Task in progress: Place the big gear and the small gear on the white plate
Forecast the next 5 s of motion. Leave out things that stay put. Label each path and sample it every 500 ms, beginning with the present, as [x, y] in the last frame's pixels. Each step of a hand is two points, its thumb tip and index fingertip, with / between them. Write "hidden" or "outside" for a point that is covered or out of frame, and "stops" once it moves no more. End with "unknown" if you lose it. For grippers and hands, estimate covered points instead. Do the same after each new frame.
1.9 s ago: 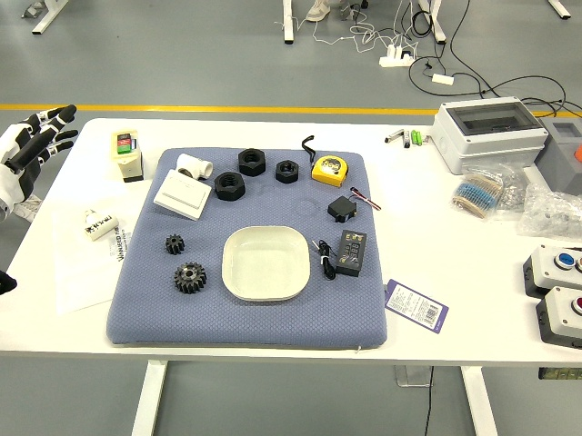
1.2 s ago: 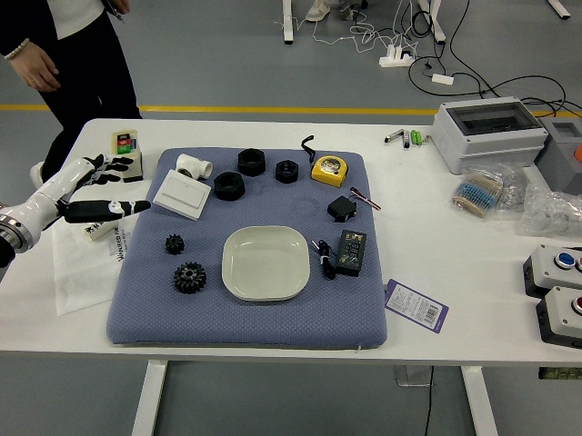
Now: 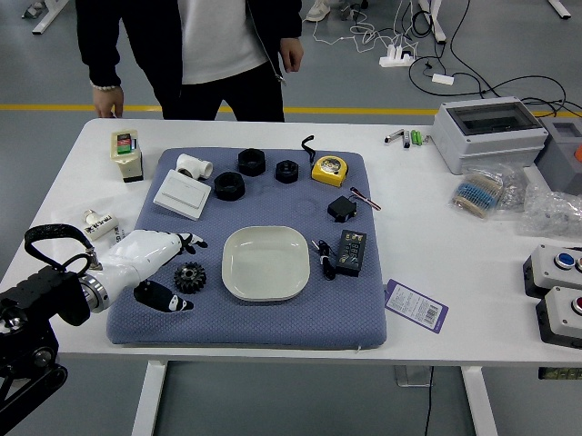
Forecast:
big black gear: [190, 278] [190, 278] [190, 278] [191, 277] [193, 270] [191, 256] [185, 241] [192, 238] [206, 239] [221, 240] [235, 241]
white and black robot hand: [193, 306]/[207, 245] [192, 302]/[208, 245] [189, 304]/[205, 253] [190, 296]/[206, 258] [191, 290]/[206, 253] [187, 277]/[202, 241] [181, 262]/[196, 227] [187, 259]/[202, 224] [201, 259]/[217, 225] [216, 260]/[231, 226] [230, 261]/[245, 227]
human hand on the left: [119, 116]/[109, 121] [159, 85]/[158, 94] [148, 99]/[146, 108] [148, 103]/[146, 112] [155, 105]/[153, 114] [159, 106]/[157, 115] [152, 106]/[152, 122] [146, 109]/[146, 128] [146, 114]/[145, 132] [145, 119]/[144, 135] [145, 123]/[142, 139]
human hand on the right: [287, 69]/[296, 71] [329, 98]/[337, 101] [315, 108]/[323, 111] [312, 106]/[320, 109] [313, 104]/[321, 107] [313, 103]/[321, 106] [329, 112]/[339, 116] [338, 120]/[351, 123] [337, 122]/[351, 125] [336, 124]/[351, 126] [335, 127]/[352, 128]

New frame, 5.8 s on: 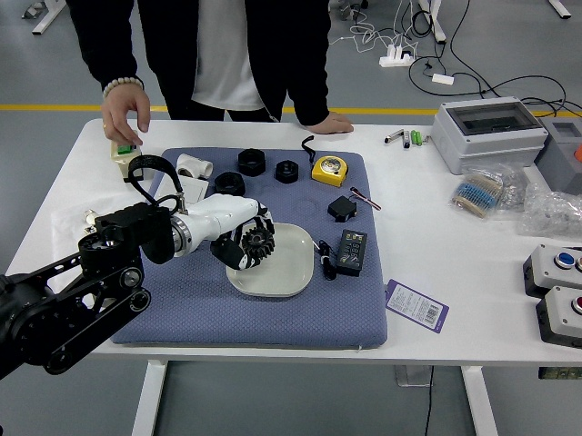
big black gear: [258, 243] [272, 256] [283, 267] stops
small black gear: hidden hidden hidden [183, 243] [183, 243] [183, 243] [183, 243] [181, 243] [177, 243] [174, 244] [207, 234]
white and black robot hand: [253, 263]/[268, 228] [265, 265]/[278, 230] [251, 253]/[263, 220] [197, 242]/[209, 216] [173, 244]/[186, 225] [174, 248]/[192, 224] [182, 254]/[202, 220] [189, 256]/[206, 226] [180, 253]/[193, 236] [176, 253]/[188, 240] [208, 245]/[222, 228]
human hand on the left: [145, 131]/[140, 144] [131, 68]/[130, 76] [131, 78]/[130, 84] [138, 77]/[138, 83] outside outside outside [14, 27]/[19, 34] outside outside outside
human hand on the right: [333, 130]/[352, 130] [344, 119]/[360, 121] [326, 106]/[336, 108] [260, 114]/[267, 112] [170, 104]/[177, 106] [93, 94]/[100, 97] outside outside outside outside outside

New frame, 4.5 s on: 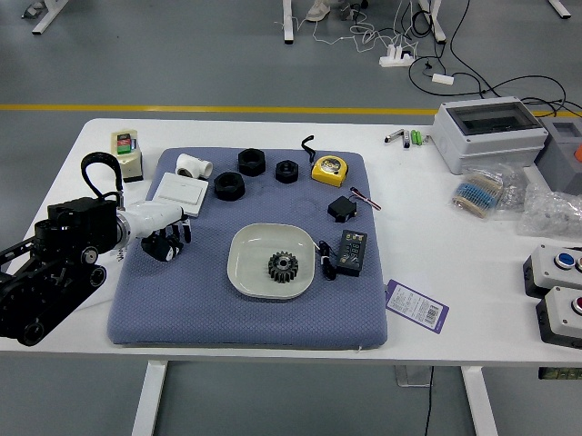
small black gear: [174, 244] [207, 234] [246, 234] [258, 239] [253, 245] stops
white and black robot hand: [176, 253]/[188, 240] [208, 245]/[222, 228] [246, 246]/[262, 229] [256, 257]/[274, 225] [250, 258]/[268, 211] [236, 225]/[245, 175] [206, 173]/[196, 133] [157, 147]/[161, 123] [111, 123]/[136, 116] [93, 112]/[124, 116] [86, 115]/[115, 123]

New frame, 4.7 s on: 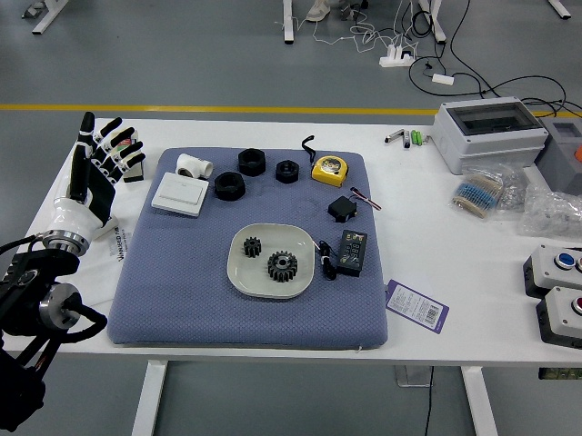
white and black robot hand: [89, 113]/[121, 119] [84, 117]/[112, 126] [103, 135]/[127, 148] [108, 143]/[130, 158] [97, 141]/[121, 155] [93, 149]/[118, 162] [88, 159]/[111, 170] [93, 161]/[116, 170] [96, 163]/[118, 174] [125, 174]/[138, 184] [173, 178]/[166, 171]

